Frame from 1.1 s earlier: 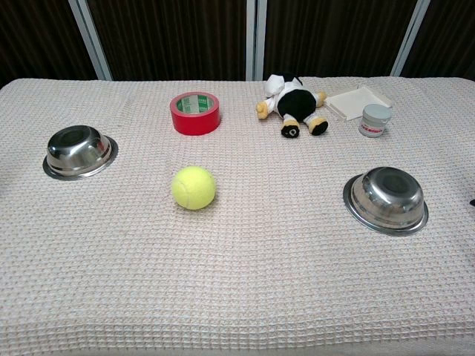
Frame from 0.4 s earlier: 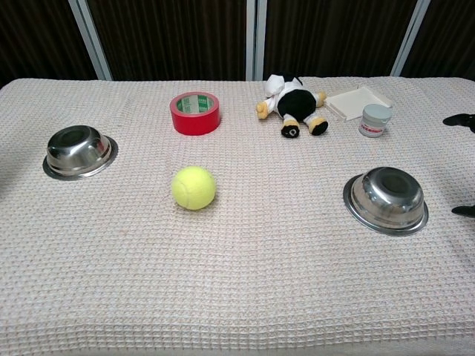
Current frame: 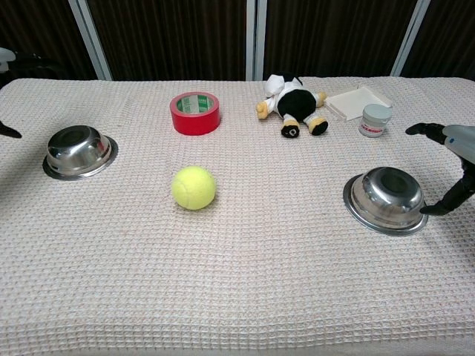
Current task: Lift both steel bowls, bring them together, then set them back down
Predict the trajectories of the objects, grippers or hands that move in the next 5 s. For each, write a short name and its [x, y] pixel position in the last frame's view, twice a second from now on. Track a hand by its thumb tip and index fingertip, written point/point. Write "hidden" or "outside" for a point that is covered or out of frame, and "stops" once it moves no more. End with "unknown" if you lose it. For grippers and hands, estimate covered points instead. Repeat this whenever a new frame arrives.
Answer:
steel bowl: [79, 153] [79, 153] [78, 154] [77, 155] [74, 90] [96, 19] [149, 12] [131, 1] [151, 14] [134, 20] [102, 0]
steel bowl: [386, 200] [385, 199] [382, 195] [380, 191] [390, 135] [346, 64] [241, 30] [238, 19] [207, 9] [211, 3] [244, 0]
left robot hand: [21, 136]/[62, 69] [50, 163]/[92, 106] [72, 175]/[113, 124] [69, 173]/[101, 135] [74, 109]/[88, 69] [102, 28]/[95, 0] [150, 0]/[143, 0] [121, 0]/[124, 0] [156, 1]/[148, 0] [136, 8]/[129, 0] [96, 0]/[96, 0]
right robot hand: [420, 211]/[406, 132] [399, 219]/[383, 146] [391, 219]/[376, 152] [387, 214]/[371, 156] [393, 162]/[390, 96] [342, 87]/[358, 28] [232, 40]/[256, 8] [230, 21]/[257, 0] [199, 4]/[222, 0] [204, 0]/[227, 0] [242, 0]/[261, 0]

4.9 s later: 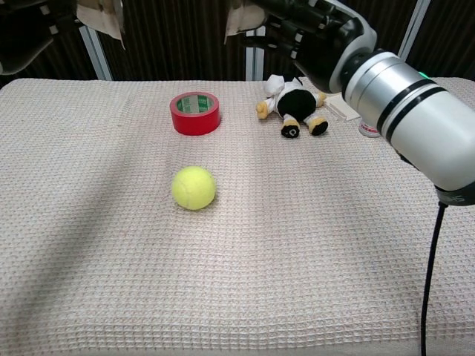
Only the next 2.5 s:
steel bowl: [99, 0] [122, 0] [53, 32] [52, 124] [77, 164] [96, 165]
steel bowl: [247, 0] [222, 0] [350, 31] [397, 151] [396, 197] [392, 201]
left robot hand: [93, 0]/[93, 0] [117, 0]/[117, 0] [53, 56]/[41, 0] [46, 148]/[76, 92] [55, 178]/[94, 122] [46, 166]/[88, 93]
right robot hand: [245, 0]/[263, 0] [223, 0]/[243, 0] [340, 57]/[364, 0] [403, 183]/[399, 109] [408, 221]/[397, 142] [410, 214]/[402, 122]

